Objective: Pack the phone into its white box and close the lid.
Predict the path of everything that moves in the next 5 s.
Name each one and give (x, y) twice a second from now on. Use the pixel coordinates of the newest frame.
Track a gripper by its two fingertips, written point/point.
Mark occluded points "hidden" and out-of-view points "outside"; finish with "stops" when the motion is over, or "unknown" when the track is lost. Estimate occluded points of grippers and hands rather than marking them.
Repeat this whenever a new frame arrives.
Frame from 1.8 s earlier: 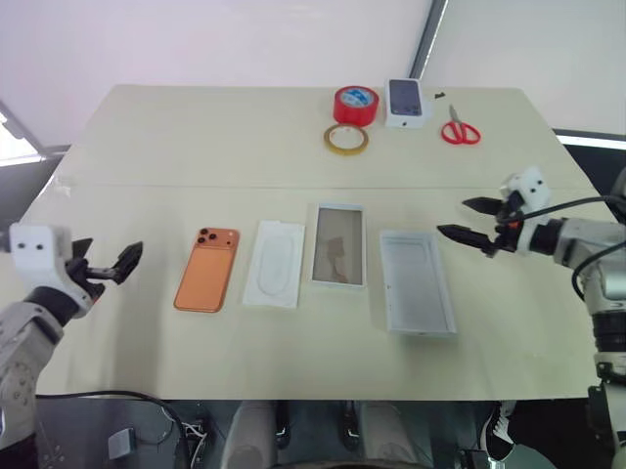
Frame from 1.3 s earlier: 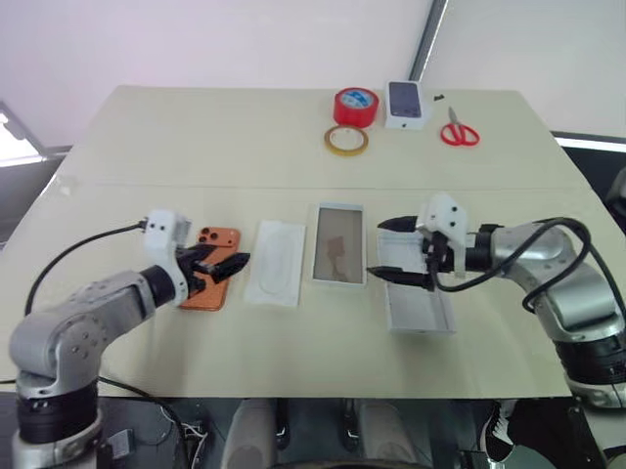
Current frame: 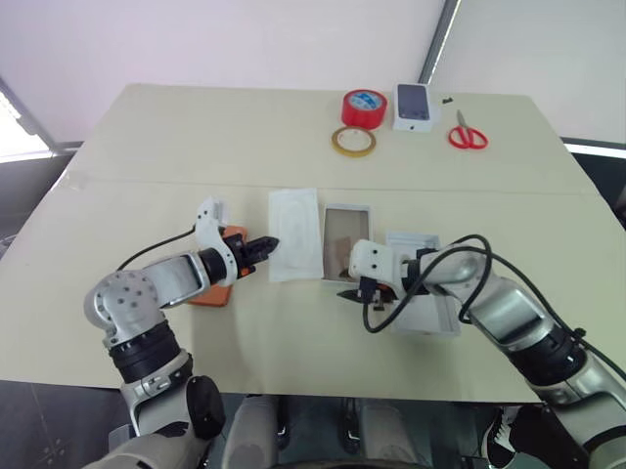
orange phone: (218, 265) (218, 265) (218, 265) (216, 265) (210, 267) (205, 269) (202, 270) (201, 269) (206, 266) (210, 263) (213, 260)
white insert tray: (295, 234) (300, 237) (312, 242) (319, 253) (322, 257) (319, 258) (316, 258) stops
white box base with brown interior: (347, 244) (338, 250) (326, 257) (324, 259) (322, 259) (319, 260) (316, 260) stops
white box lid with phone picture: (422, 282) (422, 282) (422, 282) (420, 282) (418, 281) (415, 280) (412, 280) stops
left gripper: (279, 240)/(275, 245) (284, 243)/(280, 248) (295, 247)/(290, 252) (313, 251)/(308, 258) (290, 267)/(274, 264) (252, 282)/(225, 265) (224, 279)/(195, 262) (185, 280)/(152, 278) (203, 276)/(181, 278) (221, 271)/(210, 278) (227, 267)/(220, 276)
right gripper: (336, 294)/(340, 274) (337, 294)/(343, 275) (333, 304)/(342, 271) (354, 290)/(360, 256) (345, 260)/(350, 242) (323, 239)/(326, 236) (301, 237)/(304, 234) (262, 246)/(265, 243) (250, 257)/(252, 253) (237, 269)/(238, 264) (234, 269)/(235, 265)

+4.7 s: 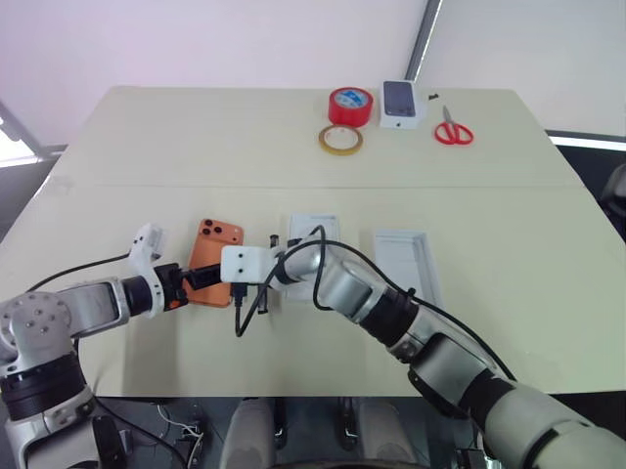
orange phone: (212, 262) (213, 258) (215, 253) (246, 239) (292, 245) (318, 250) (319, 249) (319, 252) (320, 254) (312, 254) (311, 253)
white box lid with phone picture: (408, 278) (408, 278) (408, 278) (412, 279) (414, 281) (417, 282) (419, 283) (419, 284) (420, 284) (413, 280) (410, 278)
left gripper: (228, 269)/(221, 278) (226, 266)/(220, 274) (224, 263)/(218, 270) (256, 250)/(250, 257) (301, 255)/(295, 261) (327, 260)/(321, 266) (327, 253)/(322, 260) (319, 237)/(312, 241) (272, 204)/(252, 192) (246, 233)/(246, 236) (229, 270)/(231, 277)
right gripper: (232, 274)/(233, 269) (235, 265)/(236, 261) (240, 255)/(241, 251) (283, 241)/(285, 238) (341, 234)/(343, 231) (368, 247)/(369, 244) (365, 255)/(367, 252) (366, 253)/(368, 250) (367, 247)/(369, 244) (315, 238)/(317, 234) (282, 253)/(284, 249)

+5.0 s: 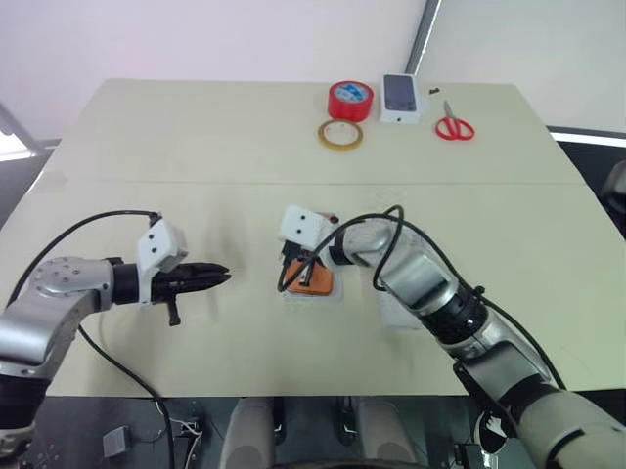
orange phone: (311, 253) (314, 253) (309, 253) (314, 253) (350, 266) (392, 281) stops
white insert tray: (312, 255) (314, 255) (309, 255) (314, 255) (351, 267) (393, 282) stops
white box base with brown interior: (312, 256) (314, 256) (309, 256) (314, 256) (351, 269) (393, 283) stops
white box lid with phone picture: (410, 278) (412, 278) (407, 278) (412, 278) (437, 287) (467, 297) (467, 297) (466, 295) (467, 295) (475, 294) (437, 280)
left gripper: (229, 270)/(231, 277) (221, 246)/(224, 252) (281, 246)/(281, 250) (287, 252)/(287, 256) (321, 264)/(322, 268) (360, 279)/(361, 283) (360, 279)/(361, 283) (352, 275)/(354, 278) (324, 287)/(326, 291) (327, 285)/(329, 289) (320, 278)/(321, 282)
right gripper: (282, 253)/(284, 249) (293, 235)/(295, 233) (343, 245)/(345, 242) (336, 257)/(337, 253) (371, 269)/(372, 265) (411, 281)/(412, 278) (414, 283)/(415, 279) (431, 259)/(433, 256) (432, 289)/(460, 272) (432, 291)/(443, 284) (407, 279)/(411, 284)

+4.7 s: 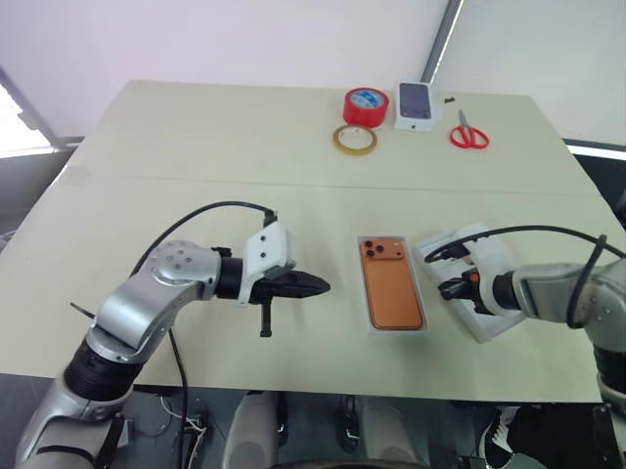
white box lid with phone picture: (474, 281) (412, 278) (350, 275) (352, 278) (364, 284) (376, 290) (378, 289) (383, 280) (388, 275) (394, 275) (392, 277)
left gripper: (329, 284)/(330, 288) (314, 274)/(315, 278) (299, 264)/(300, 267) (305, 281)/(307, 284) (307, 293)/(309, 296) (310, 306)/(311, 309) (336, 291)/(337, 294) (348, 264)/(348, 267) (354, 255)/(355, 258) stops
right gripper: (438, 287)/(442, 292) (386, 273)/(391, 278) (334, 260)/(339, 265) (352, 258)/(356, 260) (384, 260)/(387, 260) (415, 263)/(417, 260) (410, 270)/(412, 267) (412, 271)/(414, 268) (417, 271)/(419, 268) stops

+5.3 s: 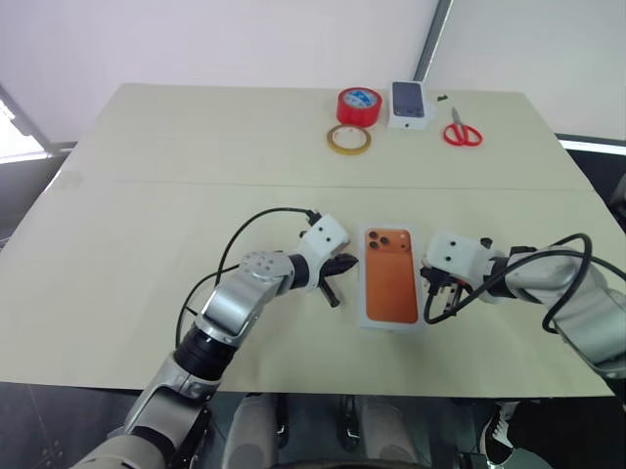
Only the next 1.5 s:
left gripper: (357, 258)/(358, 261) (350, 259)/(351, 262) (368, 224)/(369, 227) (376, 246)/(376, 249)
right gripper: (420, 273)/(422, 270) (419, 271)/(421, 268) (418, 290)/(420, 287) (417, 306)/(419, 303)

